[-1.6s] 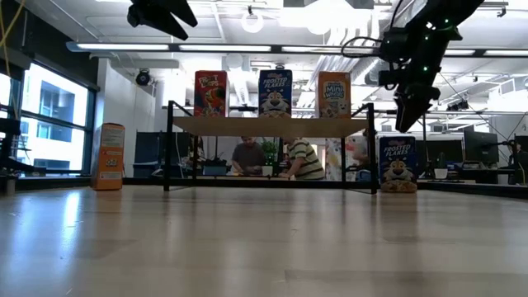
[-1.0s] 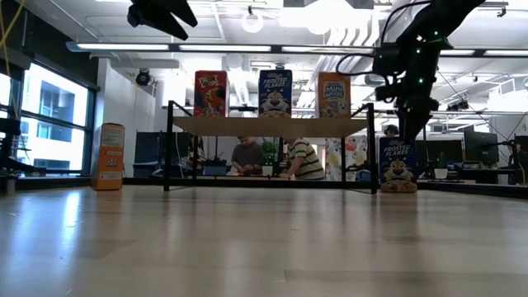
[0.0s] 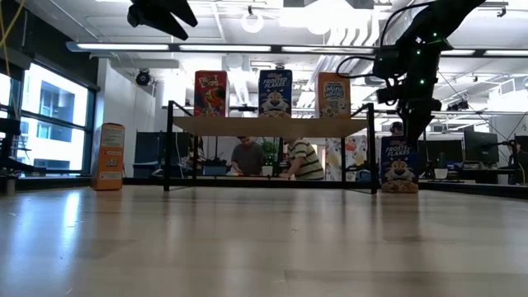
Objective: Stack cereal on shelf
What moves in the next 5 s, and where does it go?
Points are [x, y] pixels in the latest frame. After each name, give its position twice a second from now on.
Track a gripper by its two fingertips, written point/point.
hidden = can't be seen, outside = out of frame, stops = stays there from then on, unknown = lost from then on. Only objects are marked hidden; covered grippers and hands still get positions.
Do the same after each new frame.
blue Frosted Flakes box: [399, 164] [414, 156] [429, 150] [438, 147] [435, 142] [397, 112] [340, 67] [301, 46] [291, 61] [283, 76] [282, 83]
robot's right gripper: [409, 146]/[406, 144] [419, 137]/[417, 136] [437, 129]/[436, 129] [447, 123]/[445, 124] [451, 116]/[448, 119] [419, 97]/[417, 105] [363, 59]/[360, 71] [325, 27]/[323, 34] [306, 42]/[305, 46] [301, 60]/[300, 62] [296, 66]/[295, 66]

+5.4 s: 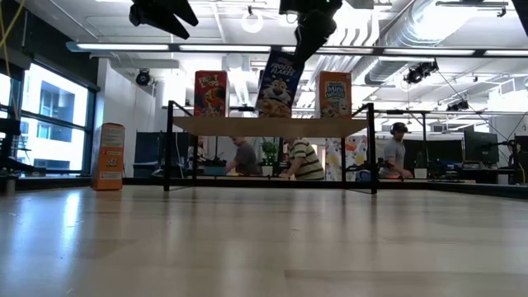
robot's right gripper: [295, 69]/[294, 69] [296, 70]/[295, 70] [296, 74]/[294, 74] [293, 75]/[292, 74] [293, 75]/[292, 74] [297, 58]/[295, 58] [313, 11]/[310, 19] [358, 13]/[354, 23] [380, 31]/[374, 43] [388, 63]/[383, 75] [393, 84]/[389, 96]

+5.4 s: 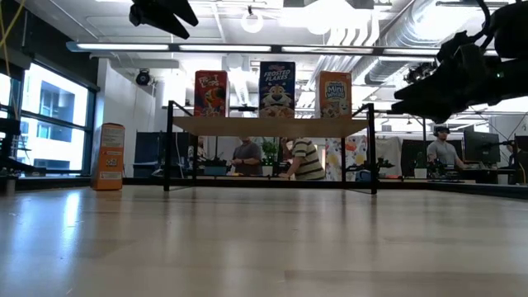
robot's left gripper: [190, 37]/[198, 26] [190, 37]/[198, 26] [190, 37]/[198, 26] [190, 37]/[198, 26] [190, 37]/[199, 24] [188, 40]/[199, 22] [132, 54]/[154, 32] [22, 25]/[62, 6] outside outside outside
robot's right gripper: [394, 96]/[391, 107] [398, 91]/[395, 101] stops

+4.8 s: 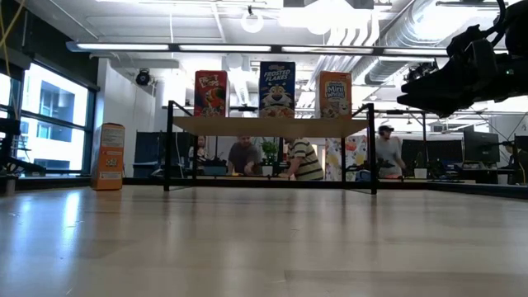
red Froot Loops box: hidden hidden hidden [3, 92] [94, 85] [162, 75] [187, 57] [197, 61] [200, 74] [201, 81] [201, 82]
robot's left gripper: outside outside outside outside [102, 59]/[109, 49] [158, 59]/[159, 52] [180, 42]/[180, 37] [196, 41]/[195, 38] [199, 58]/[198, 55] [201, 67]/[200, 65] [201, 68]/[200, 65]

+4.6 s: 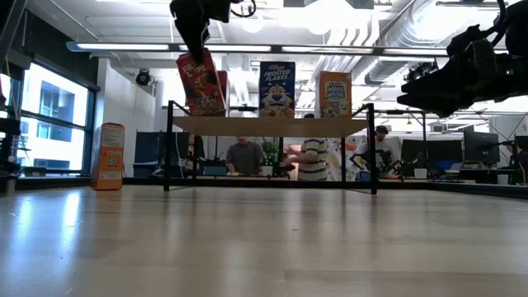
robot's left gripper: [201, 68]/[199, 65] [201, 68]/[199, 66] [200, 72]/[199, 69] [204, 72]/[202, 69] [203, 73]/[201, 70] [201, 61]/[200, 57] [185, 38]/[191, 32] [142, 39]/[158, 35] [107, 68]/[129, 69] [98, 101]/[126, 103] [92, 118]/[128, 120]

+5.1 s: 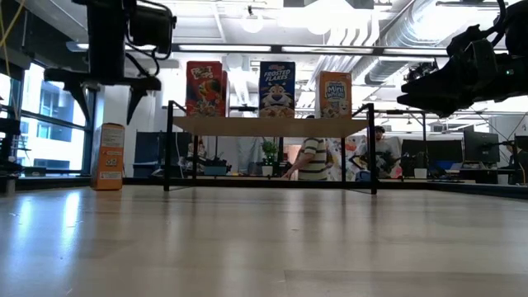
orange Mini-Wheats box: [108, 157] [107, 157] [104, 156] [103, 152] [117, 134] [164, 108] [195, 99] [220, 93] [225, 95] [230, 97] [233, 98]
robot's left gripper: [91, 122]/[127, 123] [86, 140]/[122, 141] [93, 141]/[114, 142] [96, 140]/[112, 140] [102, 123]/[116, 120] [161, 90]/[168, 80] [196, 66]/[198, 54] [213, 81]/[213, 72] [221, 94]/[221, 86] [226, 84]/[223, 74] [223, 82]/[220, 70]
robot's right gripper: [401, 90]/[397, 100] [401, 90]/[397, 101] [401, 90]/[397, 101] [401, 90]/[397, 101] [401, 90]/[397, 101] [401, 90]/[397, 101] [401, 90]/[397, 101] [401, 90]/[397, 100] [401, 90]/[397, 100] [398, 80]/[396, 94] [411, 17]/[401, 37]

